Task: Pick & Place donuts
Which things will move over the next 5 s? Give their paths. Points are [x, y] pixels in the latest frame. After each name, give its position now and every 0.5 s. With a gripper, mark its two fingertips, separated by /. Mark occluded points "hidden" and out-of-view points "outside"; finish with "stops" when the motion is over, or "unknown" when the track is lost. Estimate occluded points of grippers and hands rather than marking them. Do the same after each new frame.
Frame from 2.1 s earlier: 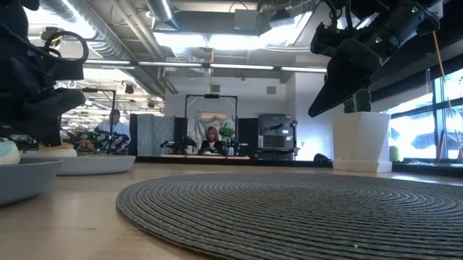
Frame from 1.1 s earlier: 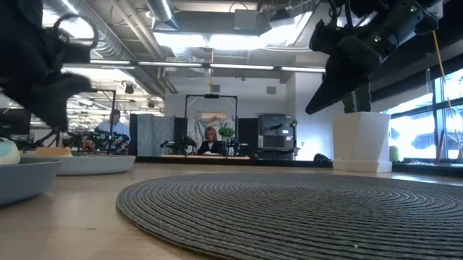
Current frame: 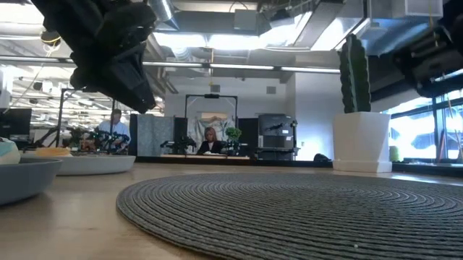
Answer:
purple frosted donut: hidden hidden [423, 84] [335, 96] [218, 119] [221, 150] [224, 168] [224, 168] [224, 168] [222, 168] [162, 140]
robot's left gripper: [147, 111]/[154, 108] [146, 113]/[153, 108] [146, 113]/[152, 108] [133, 120]/[136, 115] [130, 121]/[130, 117] [129, 122]/[130, 117] [132, 121]/[132, 117] [192, 100]/[193, 99] [223, 145]/[225, 147] [222, 163]/[224, 164] [215, 127]/[215, 127]
robot's right gripper: outside outside outside [255, 95]/[255, 95] [212, 117]/[212, 117] [221, 156]/[221, 156] [223, 150]/[220, 150] [281, 102]/[278, 107] [307, 101]/[303, 106] stops

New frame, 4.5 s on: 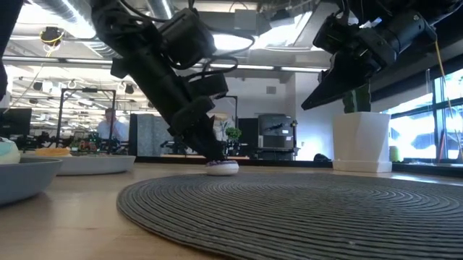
purple frosted donut: [222, 168] [162, 140] [101, 113] [87, 129] [73, 146] stops
robot's left gripper: [222, 163]/[224, 164] [215, 127]/[215, 127] [107, 107]/[107, 107] [75, 131]/[75, 131] [74, 139]/[74, 139] [71, 143]/[73, 144] [69, 137]/[75, 139] [89, 97]/[93, 98] [121, 48]/[122, 42] [120, 57]/[118, 51] [116, 68]/[113, 62]
robot's right gripper: [307, 102]/[303, 107] [308, 102]/[303, 107] [307, 102]/[303, 107] [304, 98]/[300, 103] [304, 98]/[300, 103] [304, 98]/[300, 103] [304, 98]/[300, 103] [321, 84]/[315, 94] [364, 68]/[352, 82] [373, 55]/[359, 68] [376, 57]/[362, 69]

